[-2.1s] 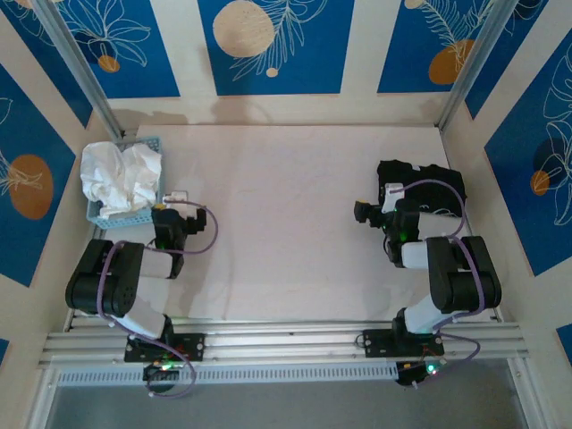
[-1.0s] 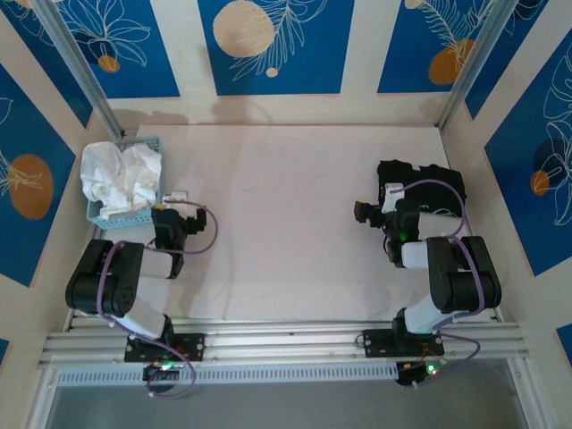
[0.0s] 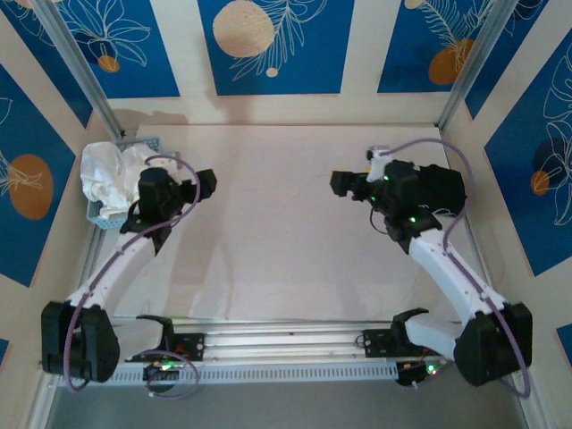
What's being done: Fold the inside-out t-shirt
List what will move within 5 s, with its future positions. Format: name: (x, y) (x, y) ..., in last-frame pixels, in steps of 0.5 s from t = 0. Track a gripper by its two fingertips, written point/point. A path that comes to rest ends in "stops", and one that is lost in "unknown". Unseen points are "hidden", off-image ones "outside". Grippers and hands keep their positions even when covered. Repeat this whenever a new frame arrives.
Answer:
white t-shirt: (121, 178) (121, 178) (121, 178) (121, 178) (120, 174) (118, 121) (247, 141) (275, 178) (276, 194) (283, 189) (272, 160)
robot's left gripper: (182, 179)/(210, 173) (185, 187)/(216, 184) (169, 182)/(200, 174) (109, 192)/(132, 173) (115, 176)/(118, 174) (102, 101)/(106, 99) (219, 88)/(222, 88) (210, 174)/(231, 168) (221, 206)/(242, 204) (239, 195)/(239, 195) (191, 104)/(191, 104)
robot's right gripper: (338, 171)/(367, 170) (356, 183)/(384, 186) (374, 186)/(401, 189) (351, 185)/(378, 183) (344, 187)/(371, 184) (344, 183)/(372, 180) (357, 167)/(386, 168) (336, 191)/(360, 191) (303, 204)/(322, 202) (297, 199)/(298, 199) (371, 105)/(372, 105)

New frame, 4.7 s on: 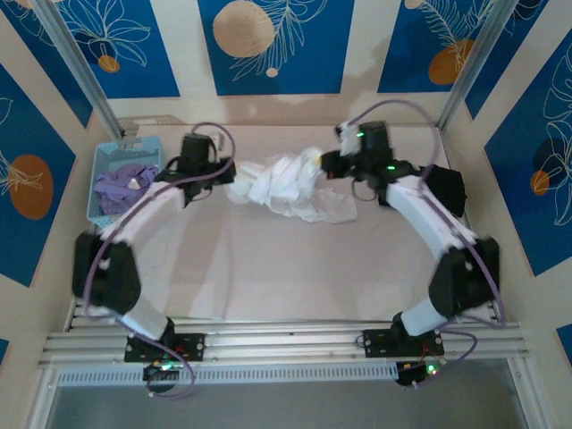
white t-shirt: (288, 186) (261, 143) (272, 174) (282, 205) (284, 211) (282, 178) (263, 152) (272, 187) (285, 167) (278, 175) (304, 198)
robot's left gripper: (232, 168)/(232, 168) (180, 99)/(180, 99) (242, 157)/(245, 155) (226, 187)/(245, 184) (237, 176)/(249, 175) (220, 140)/(220, 140) (136, 89)/(136, 89) (165, 108)/(165, 108) (126, 114)/(126, 114) (133, 92)/(133, 92) (208, 117)/(218, 114)
robot's right gripper: (320, 161)/(321, 161) (373, 107)/(373, 107) (356, 158)/(360, 159) (294, 221)/(308, 216) (249, 243)/(258, 239) (304, 170)/(305, 169) (391, 107)/(391, 107) (373, 119)/(374, 118) (406, 117)/(407, 116) (407, 86)/(407, 86) (349, 81)/(357, 80)

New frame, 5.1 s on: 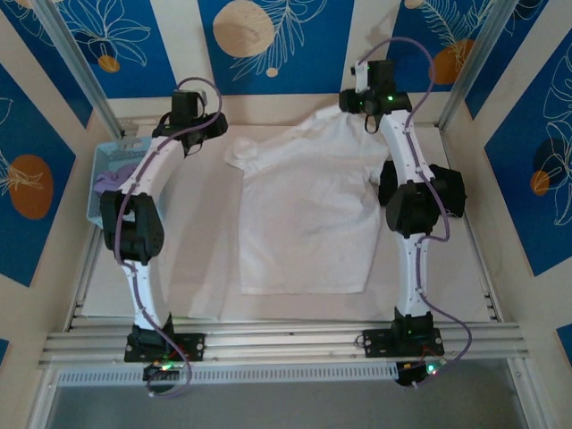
white t-shirt: (311, 203) (314, 203) (314, 203) (311, 201) (308, 198) (303, 197) (297, 196) (291, 195) (289, 196) stops
robot's left gripper: (207, 126)/(221, 121) (240, 242)/(258, 242) (251, 283)/(252, 283) (226, 246)/(226, 246) (226, 250)/(226, 250) (223, 242)/(223, 242) (204, 217)/(204, 217) (207, 254)/(220, 254) (271, 249)/(285, 262) (286, 252)/(295, 265) (290, 249)/(291, 252)
robot's right gripper: (344, 97)/(357, 95) (343, 194)/(359, 194) (345, 212)/(361, 213) (355, 221)/(371, 226) (345, 250)/(359, 256) (347, 231)/(348, 231) (341, 198)/(342, 198) (323, 224)/(324, 224) (322, 218)/(322, 218) stops

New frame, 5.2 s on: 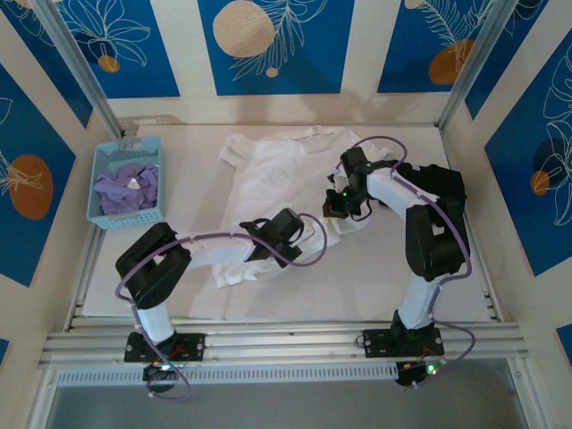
robot's left gripper: (290, 247)/(291, 247) (290, 239)/(294, 243) (294, 240)/(294, 240) (295, 216)/(295, 216) (293, 214)/(293, 214) (288, 217)/(288, 217) (290, 220)/(290, 220) (289, 220)/(289, 220) (290, 222)/(297, 226) (286, 219)/(301, 229) (308, 220)/(309, 220)
robot's right gripper: (326, 216)/(326, 216) (328, 215)/(328, 215) (328, 214)/(329, 214) (329, 207)/(345, 207) (302, 228)/(318, 219) (308, 217)/(308, 216) (299, 235)/(319, 222) (322, 213)/(322, 213) (322, 210)/(322, 210) (323, 214)/(324, 214) (337, 212)/(337, 212)

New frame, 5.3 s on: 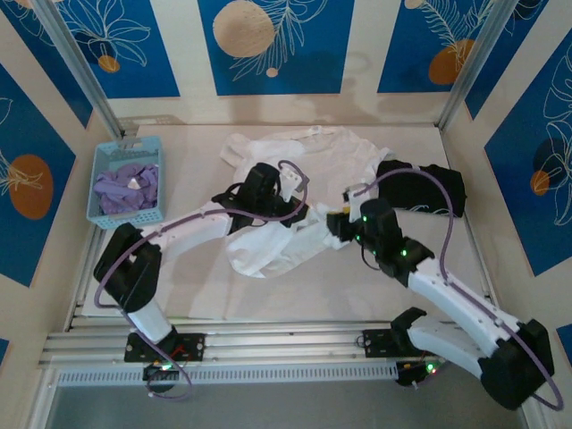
white t-shirt: (297, 191) (297, 190) (298, 190) (300, 196) (296, 195) (294, 199) (288, 197) (281, 193) (275, 190) (274, 190) (273, 197)
robot's left gripper: (308, 209)/(308, 209) (304, 203)/(304, 203) (306, 196)/(306, 197) (315, 199)/(316, 199) (315, 186)/(315, 186) (308, 161)/(309, 161) (302, 163)/(302, 164) (308, 156)/(308, 156) (287, 131)/(287, 131) (215, 128)/(215, 128) (210, 167)/(211, 167)
robot's right gripper: (331, 213)/(344, 209) (295, 237)/(300, 232) (289, 214)/(295, 210) (286, 204)/(298, 198) (283, 199)/(301, 191) (288, 219)/(307, 209) (274, 227)/(290, 213) (277, 214)/(296, 203) (284, 209)/(303, 201) (298, 205)/(299, 204) (282, 172)/(283, 172)

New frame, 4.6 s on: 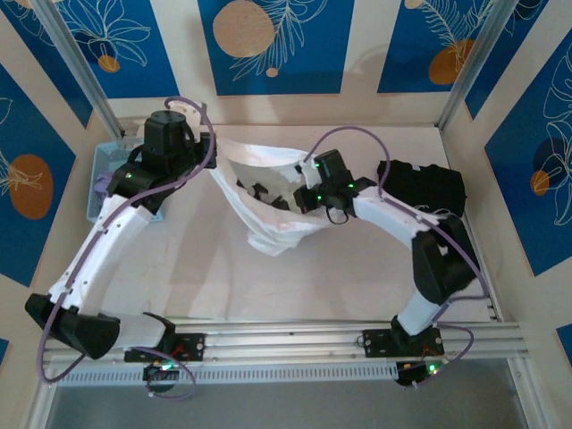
white t-shirt: (273, 190) (273, 198) (280, 214) (280, 215) (282, 202) (286, 209) (285, 220) (287, 220) (291, 214) (290, 195) (289, 223)
robot's left gripper: (210, 137)/(210, 137) (211, 174)/(211, 174) (213, 207)/(230, 203) (268, 198)/(278, 198) (237, 170)/(237, 170) (219, 220)/(220, 219) (227, 223)/(244, 226) (260, 225)/(262, 225) (236, 177)/(236, 177) (210, 142)/(210, 142) (216, 202)/(227, 201)
robot's right gripper: (296, 198)/(296, 197) (281, 169)/(282, 168) (290, 177)/(290, 177) (290, 182)/(290, 181) (313, 146)/(313, 145) (313, 180)/(313, 180) (312, 214)/(313, 214) (316, 216)/(317, 216) (332, 180)/(332, 180) (334, 148)/(335, 147) (297, 185)/(297, 185)

